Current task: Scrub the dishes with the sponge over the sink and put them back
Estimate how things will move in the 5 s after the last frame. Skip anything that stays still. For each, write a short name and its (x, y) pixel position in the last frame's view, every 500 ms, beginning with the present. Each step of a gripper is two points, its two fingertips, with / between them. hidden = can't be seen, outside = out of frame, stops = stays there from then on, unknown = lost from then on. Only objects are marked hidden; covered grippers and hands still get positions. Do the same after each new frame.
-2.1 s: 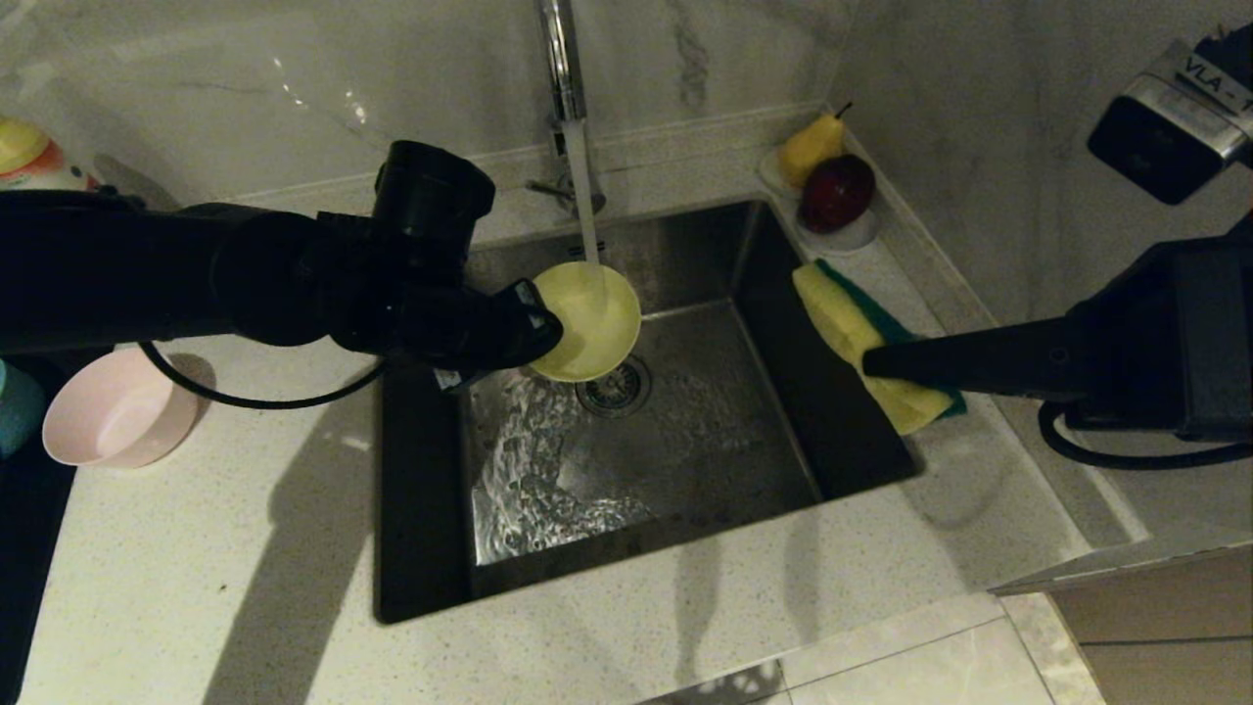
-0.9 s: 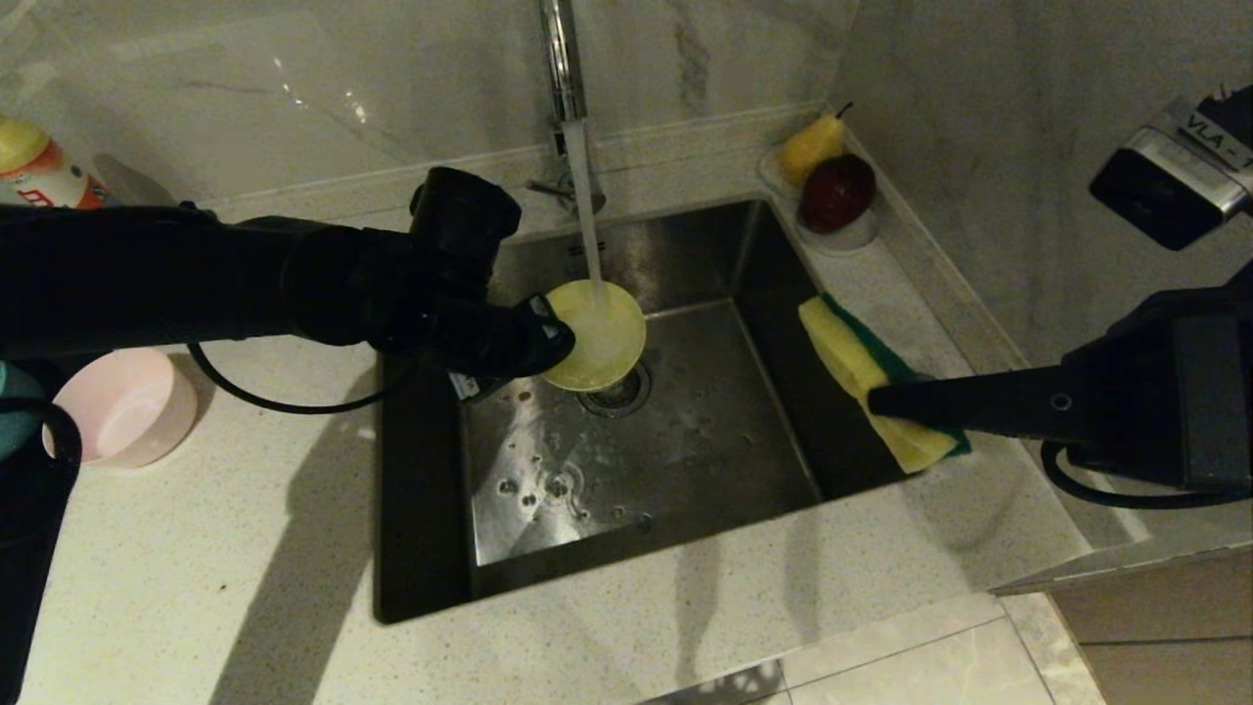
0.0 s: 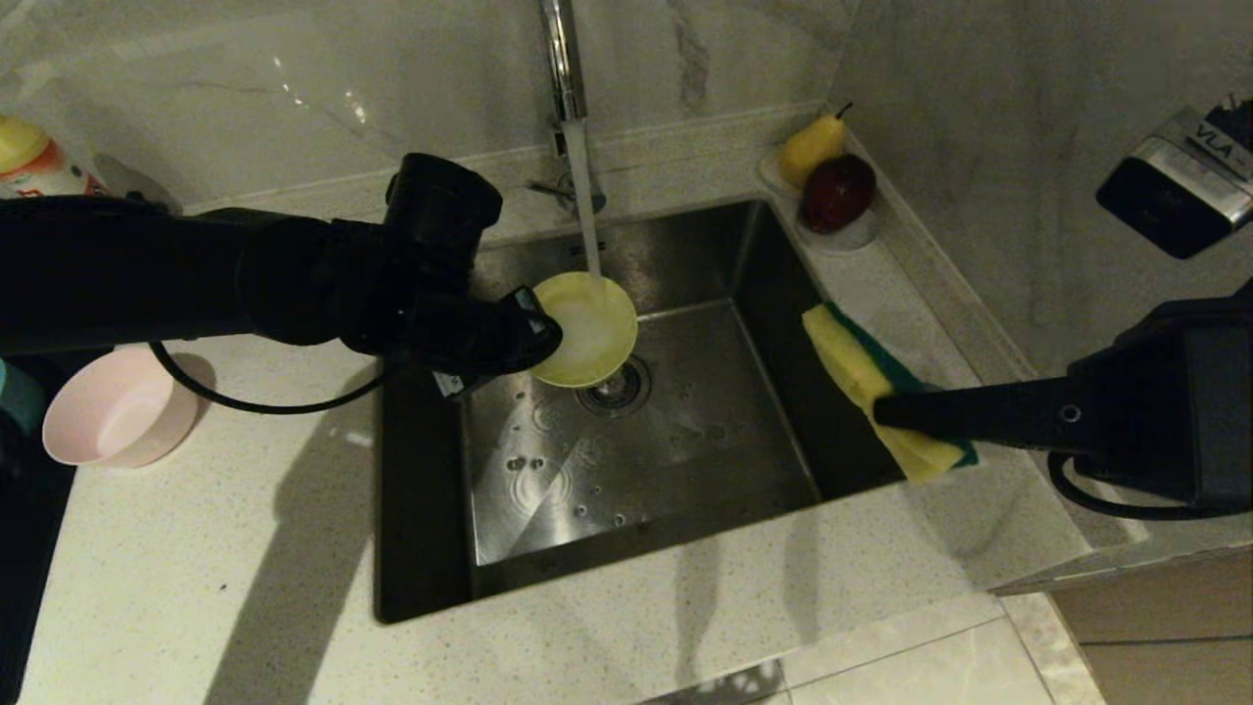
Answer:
yellow bowl: (580, 329) (546, 303) (479, 247) (446, 215) (411, 183) (364, 137) (353, 136) (378, 268) (251, 329) (202, 373) (215, 407)
yellow and green sponge: (889, 392) (891, 412) (879, 417) (866, 430) (852, 443) (842, 434) (840, 438) (856, 428) (869, 433) (874, 423) (869, 415)
robot's left gripper: (532, 358)/(533, 357) (500, 321)/(501, 320) (429, 262)/(431, 261) (398, 225)/(399, 225) (359, 192)/(361, 192) (306, 141)/(308, 141) (288, 132)/(290, 132) (350, 301)/(352, 301) (194, 371)/(195, 370) (135, 423)/(136, 421) (156, 455)/(158, 454)
robot's right gripper: (883, 418)/(883, 418) (885, 439)/(886, 439) (875, 445)/(876, 446) (860, 459)/(861, 459) (849, 470)/(850, 470) (837, 457)/(838, 457) (835, 462)/(836, 462) (850, 454)/(851, 454) (866, 456)/(867, 457) (868, 445)/(869, 445) (864, 434)/(865, 434)

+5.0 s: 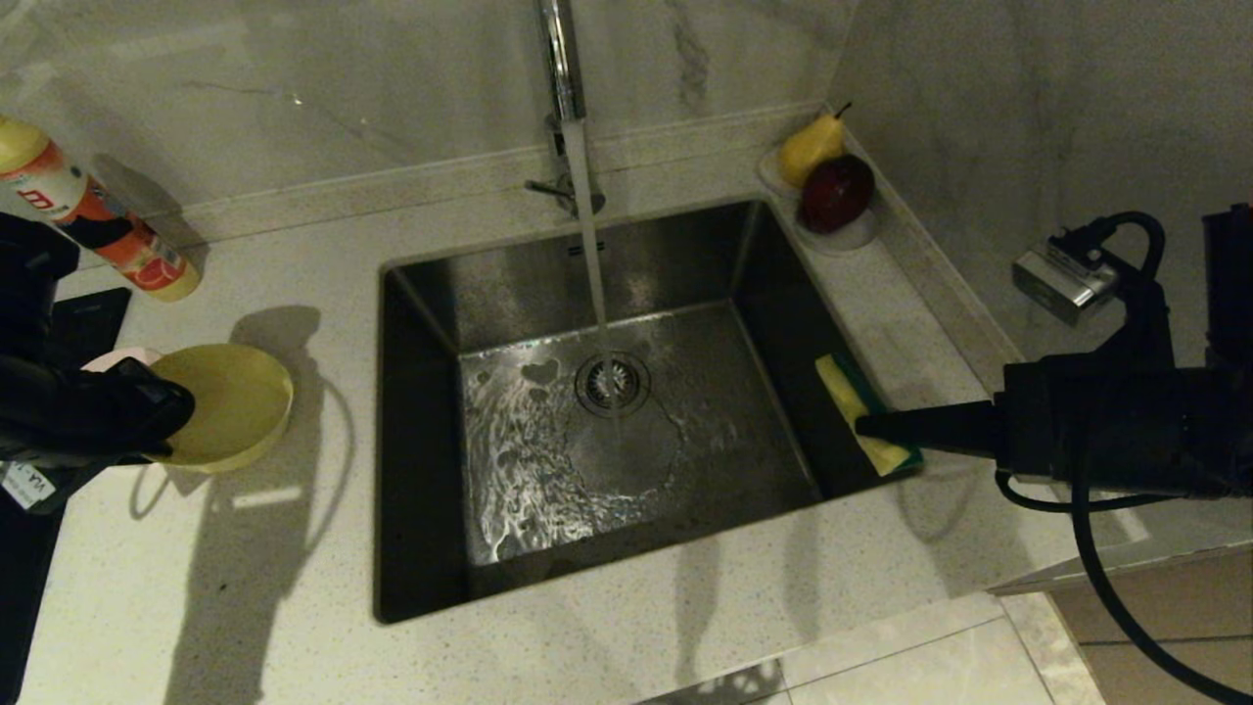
yellow and green sponge: (869, 415) (871, 415) (885, 408) (928, 382) (972, 402) (1010, 439) (1018, 449) (998, 440) (967, 437) (955, 434) (950, 426)
robot's left gripper: (156, 455)/(158, 454) (133, 475)/(178, 440) (61, 385)/(147, 317) (140, 253)/(144, 251) (156, 203)/(157, 202) (145, 236)/(146, 236) (145, 267)/(146, 266) (119, 301)/(121, 301) (74, 329)/(76, 328) (61, 370)/(63, 370) (61, 375)/(63, 374)
robot's right gripper: (864, 434)/(865, 434) (869, 433)/(870, 434) (880, 425)/(881, 425) (926, 395)/(927, 395) (963, 428)/(965, 427) (1014, 468)/(1016, 467) (1023, 479)/(1025, 478) (1002, 463)/(1004, 462) (972, 465)/(974, 465) (954, 458)/(955, 457) (949, 448)/(950, 448)

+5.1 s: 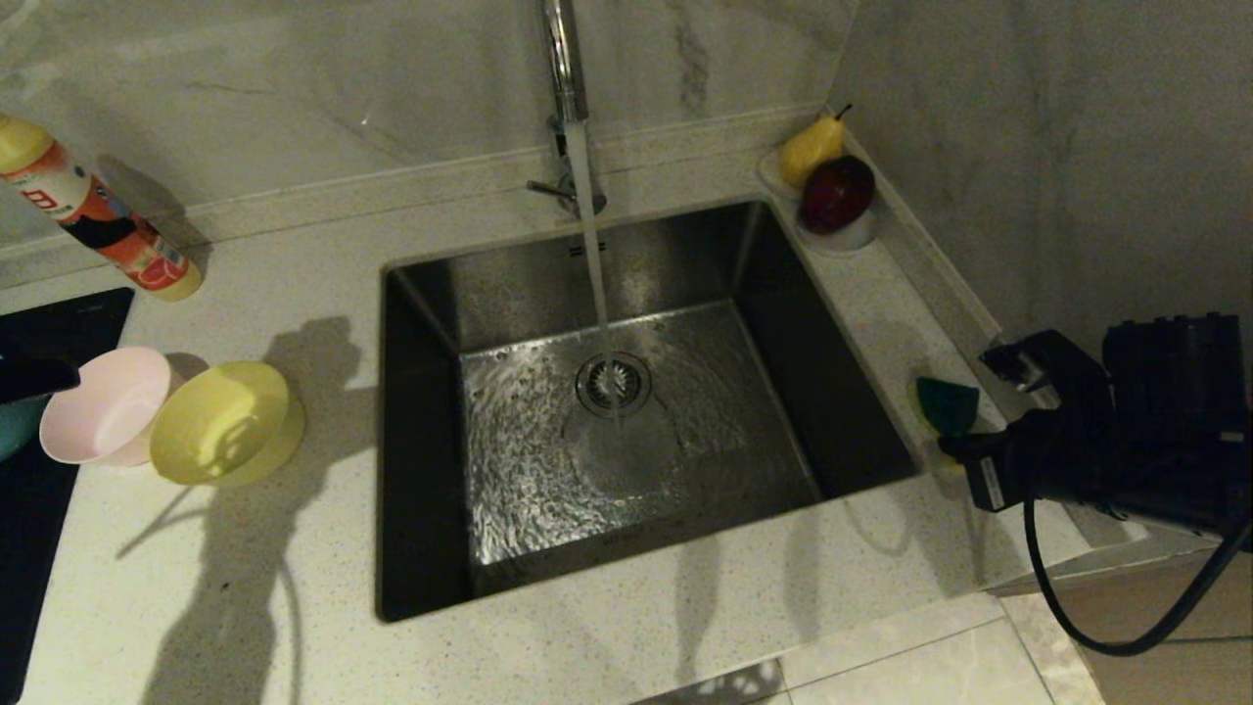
robot's left gripper: (61, 371)/(63, 370) (67, 370)/(69, 370) (62, 382)/(64, 382) (60, 426)/(62, 426) (35, 516)/(37, 516) (2, 582)/(4, 582) outside outside outside outside (17, 668)/(18, 669)
robot's right gripper: (948, 450)/(949, 449) (925, 458)/(970, 441) (917, 445)/(988, 420) (977, 377)/(1008, 369) (1055, 354)/(1058, 354) (1143, 361)/(1145, 361) (1235, 387)/(1238, 387) outside outside outside outside

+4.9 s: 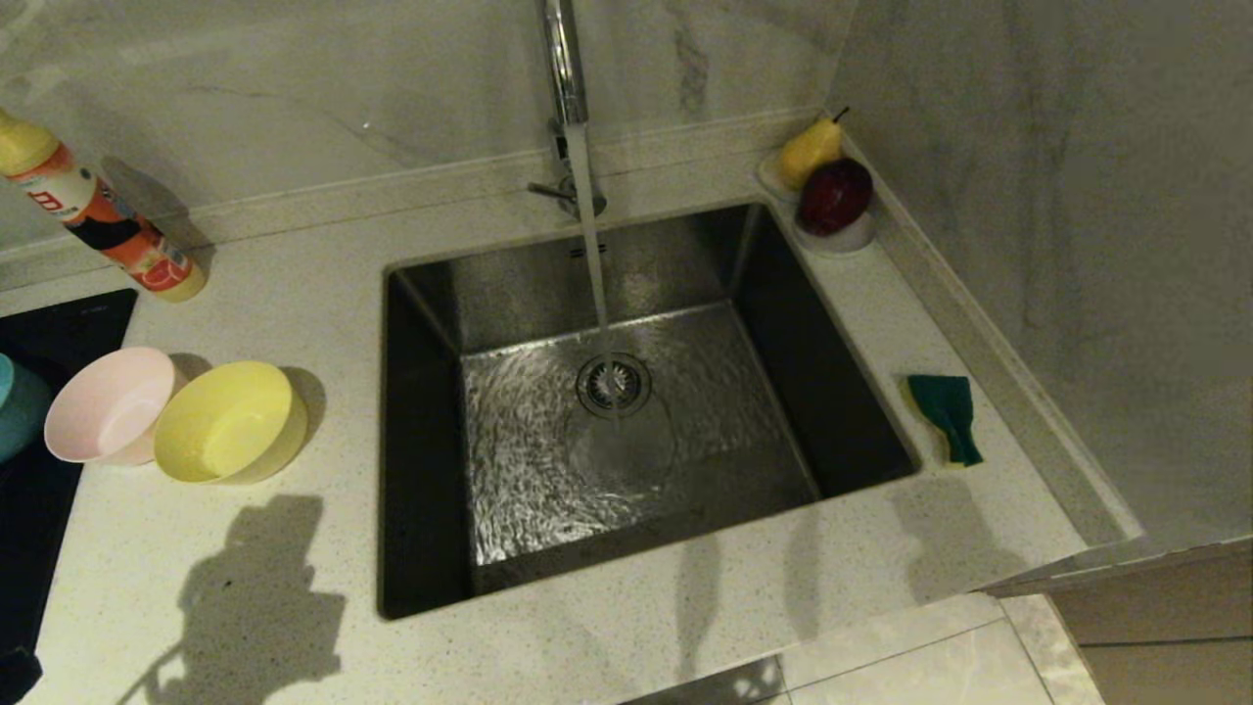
robot's left gripper: (17, 666)/(19, 667) (14, 670)/(15, 670) (11, 679)/(13, 680) outside outside outside outside outside outside outside (210, 183)/(211, 182)

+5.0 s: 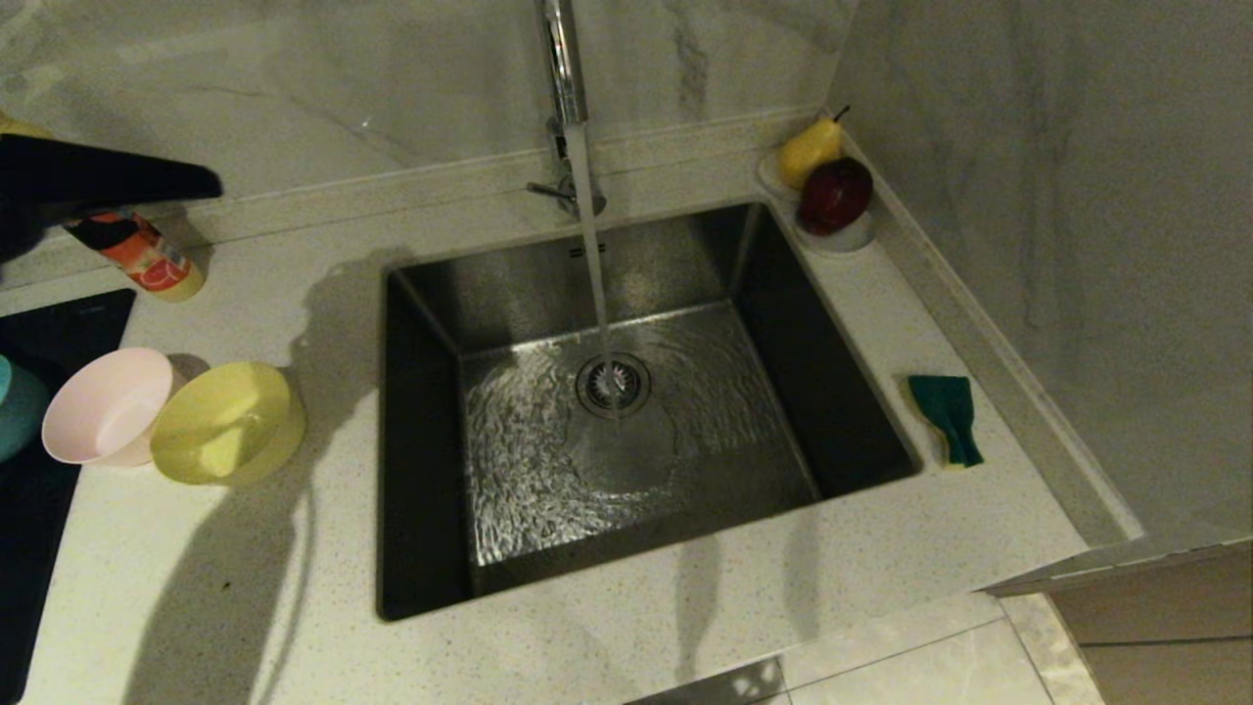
robot's left gripper: (210, 183)/(211, 182) (469, 247)/(470, 246) (524, 266)/(525, 266) (529, 245)/(530, 244) (530, 220)/(530, 220) (534, 194)/(535, 193) (539, 193)/(539, 193) (535, 187)/(536, 186) (535, 180)/(535, 179) (524, 178)/(525, 177) (500, 145)/(501, 144)

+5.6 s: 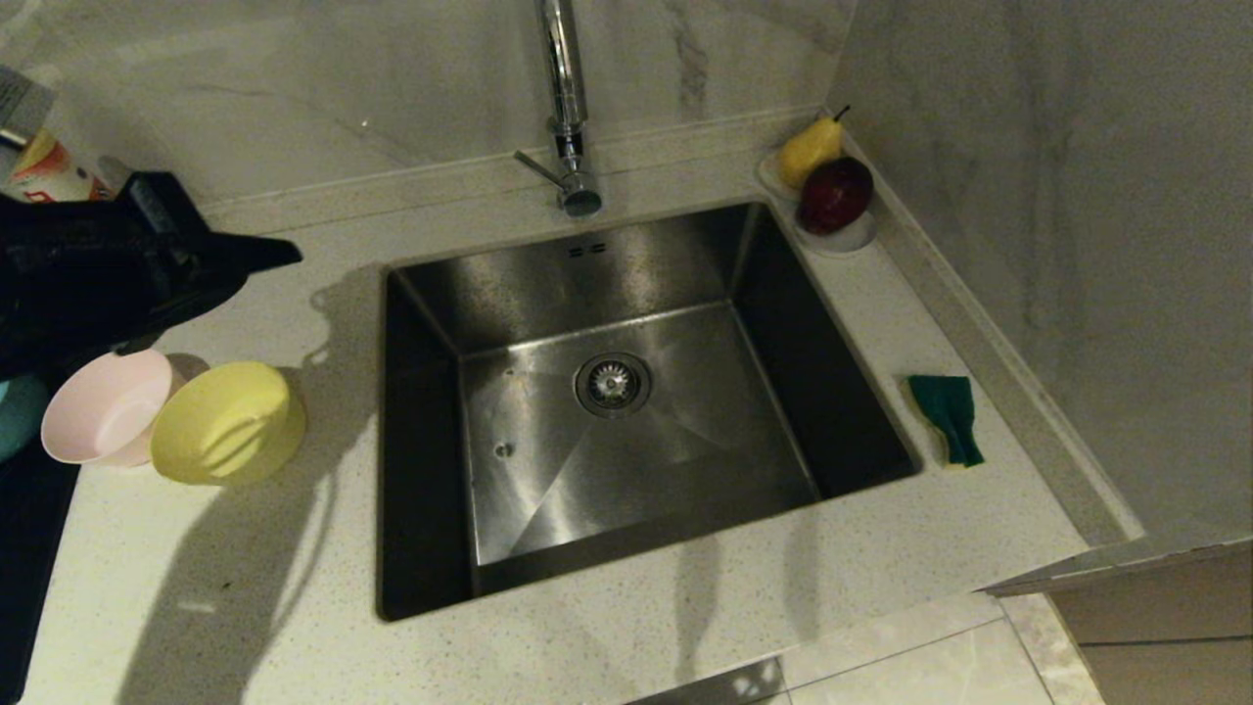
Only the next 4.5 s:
pink bowl: (108, 407) (108, 407) (108, 407) (111, 407) (116, 407) (127, 395) (137, 384) stops
robot's left gripper: (291, 253)/(292, 253) outside outside outside outside/(4, 448) outside/(59, 466) (1, 524)/(95, 436) outside/(64, 406) (19, 502)/(96, 406) (39, 502)/(110, 407)

